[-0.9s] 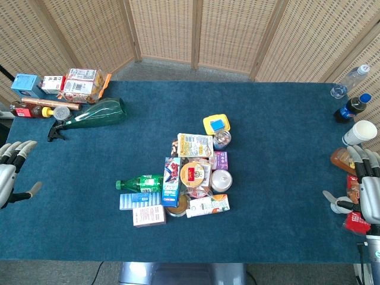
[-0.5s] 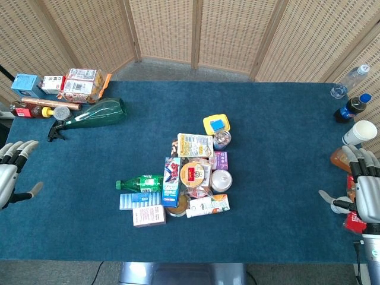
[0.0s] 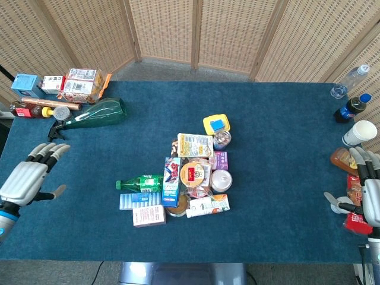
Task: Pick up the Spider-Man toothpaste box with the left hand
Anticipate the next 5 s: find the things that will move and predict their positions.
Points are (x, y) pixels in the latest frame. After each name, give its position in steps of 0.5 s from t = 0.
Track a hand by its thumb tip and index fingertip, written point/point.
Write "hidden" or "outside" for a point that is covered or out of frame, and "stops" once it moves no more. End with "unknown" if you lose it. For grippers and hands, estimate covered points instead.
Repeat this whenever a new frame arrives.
Spider-Man toothpaste box: (172, 182) (172, 182) (172, 182) (172, 182) (172, 182) (171, 182) (167, 184) (166, 186) (168, 186) (161, 163) (143, 126)
round orange-lidded tub with red label: (192, 175) (192, 175) (192, 175) (192, 175) (192, 175) (192, 175) (192, 175) (193, 175) (193, 175) (198, 166) (198, 166)
left robot hand: (65, 186)/(69, 146) (92, 188)/(105, 152) (119, 187)/(138, 155) (143, 183)/(166, 155) (158, 180)/(183, 156) (159, 178)/(183, 157) (147, 179)/(172, 157) (152, 182)/(177, 163) (154, 183)/(172, 169) (145, 164)/(156, 146) (135, 140)/(145, 116)
right robot hand: (325, 193)/(350, 148) (331, 195)/(359, 151) (338, 198)/(370, 154) (348, 201)/(378, 158) (358, 203)/(379, 161) (361, 203)/(379, 162) (361, 204)/(379, 162) (363, 204)/(379, 162) (363, 204)/(379, 162) (357, 201)/(379, 159) (348, 197)/(379, 156)

